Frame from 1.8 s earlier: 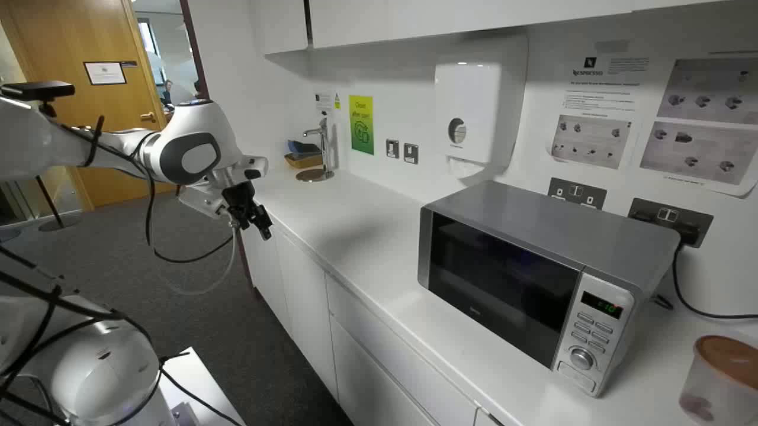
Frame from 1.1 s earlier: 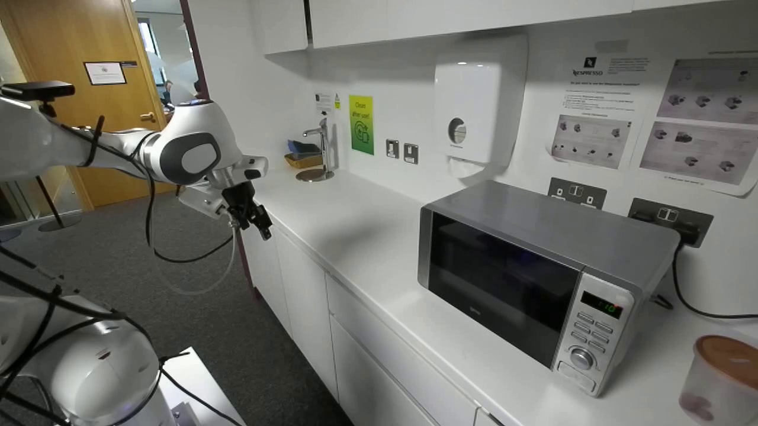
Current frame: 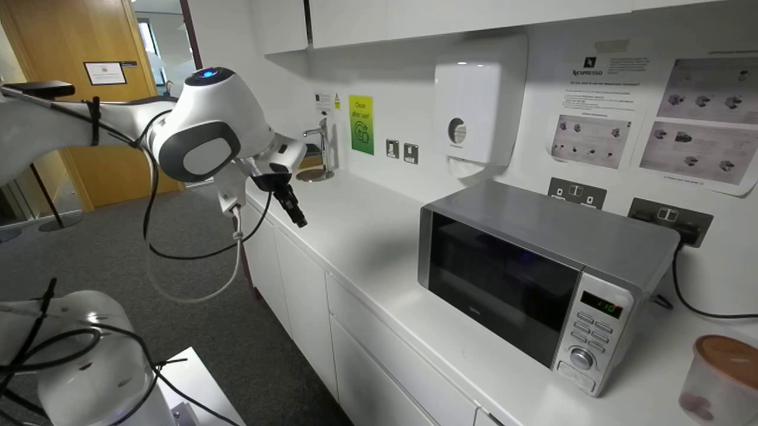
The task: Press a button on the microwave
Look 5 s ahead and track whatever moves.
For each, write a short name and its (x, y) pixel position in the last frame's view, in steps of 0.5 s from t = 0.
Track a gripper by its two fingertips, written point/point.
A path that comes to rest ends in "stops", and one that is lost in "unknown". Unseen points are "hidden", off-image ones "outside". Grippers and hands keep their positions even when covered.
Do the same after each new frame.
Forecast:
gripper: (305, 224)/(293, 201) (316, 206)/(307, 173) (316, 206)/(306, 173) (332, 217)/(325, 180) (398, 260)/(401, 209) (445, 285)/(457, 229) (466, 298)/(474, 242) (466, 298)/(474, 242) (469, 308)/(479, 252) (510, 356)/(532, 298) (558, 374)/(582, 317)

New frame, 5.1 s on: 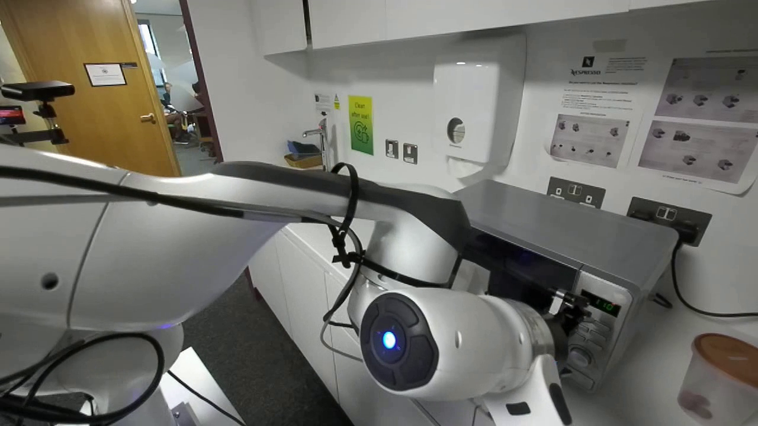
gripper: (565, 372)/(585, 321) (577, 357)/(581, 341) (586, 356)/(586, 356) (592, 345)/(592, 345) (595, 344)/(595, 344) (599, 346)/(599, 346) (596, 345)/(596, 345) (594, 347)/(594, 347) (600, 346)/(600, 346) stops

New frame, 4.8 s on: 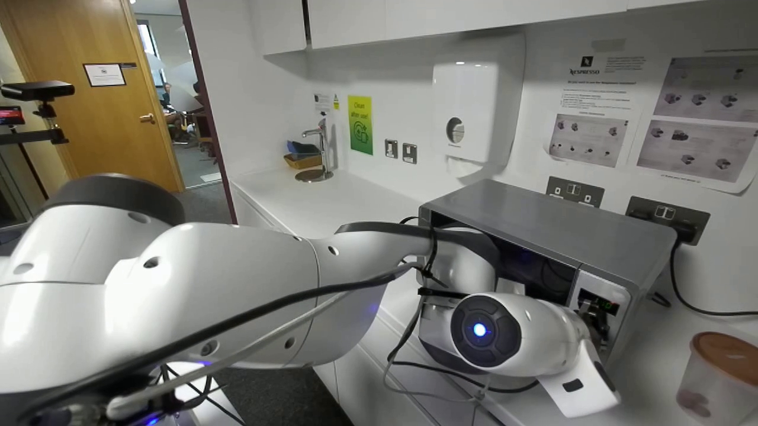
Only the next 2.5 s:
gripper: (601, 345)/(601, 345) (600, 343)/(600, 343) (595, 340)/(595, 340) (595, 341)/(595, 341) (608, 352)/(608, 352) (513, 354)/(513, 354)

